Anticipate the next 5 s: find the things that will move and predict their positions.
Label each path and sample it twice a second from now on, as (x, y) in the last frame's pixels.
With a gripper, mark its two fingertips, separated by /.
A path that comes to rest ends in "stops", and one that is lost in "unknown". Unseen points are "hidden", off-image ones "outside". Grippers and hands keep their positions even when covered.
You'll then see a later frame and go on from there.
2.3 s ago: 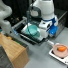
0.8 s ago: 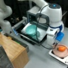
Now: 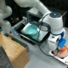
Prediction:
gripper: (57, 49)/(61, 43) (58, 51)/(62, 44) (58, 51)/(63, 45) (59, 50)/(64, 44) (63, 55)/(67, 48) (64, 56)/outside (63, 53)/(67, 47) (62, 51)/(66, 45) (61, 52)/(65, 45) (60, 52)/(64, 45) (60, 52)/(64, 45)

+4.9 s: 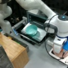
gripper: (60, 52)/(64, 45) (60, 52)/(64, 46) (60, 51)/(63, 47) (61, 50)/(63, 48) (61, 50)/(63, 47) (61, 50)/(62, 47) (60, 49)/(62, 47) (60, 49)/(62, 47) (59, 50)/(62, 46) (58, 51)/(63, 45) (59, 51)/(63, 45)

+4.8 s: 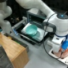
pink pan with white handle: (60, 50) (60, 50) (60, 50) (60, 50) (60, 50) (60, 50) (60, 50) (59, 51) (58, 51) stops
gripper: (59, 51)/(63, 45) (59, 51)/(63, 45) (59, 52)/(63, 45) (59, 52)/(63, 45) (59, 52)/(63, 45) (59, 52)/(63, 45) (60, 52)/(64, 46) (61, 52)/(64, 47) (62, 51)/(63, 48) (61, 51)/(63, 48) (60, 49)/(61, 47)

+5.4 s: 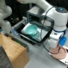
orange toy carrot: (57, 44) (57, 43) (57, 42) (57, 42) (57, 40) (54, 39) (45, 35) (39, 33) (34, 30) (31, 28) (31, 29)
gripper: (57, 46)/(59, 43) (56, 44)/(58, 41) (56, 42)/(59, 41) (56, 42)/(59, 41) (55, 39)/(59, 40) (53, 38)/(57, 40) (44, 34)/(47, 36) (38, 33)/(41, 35) (33, 30)/(35, 31) (30, 28)/(33, 29) (30, 28)/(32, 29)

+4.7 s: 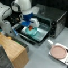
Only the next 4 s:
orange toy carrot: (31, 28) (32, 31) (33, 32) stops
gripper: (30, 28)/(32, 29) (29, 28)/(33, 29) (28, 27)/(34, 29) (28, 27)/(35, 29) (28, 28)/(35, 27) (27, 31)/(35, 29) (28, 34)/(36, 30) (29, 33)/(35, 28) (29, 33)/(35, 28)

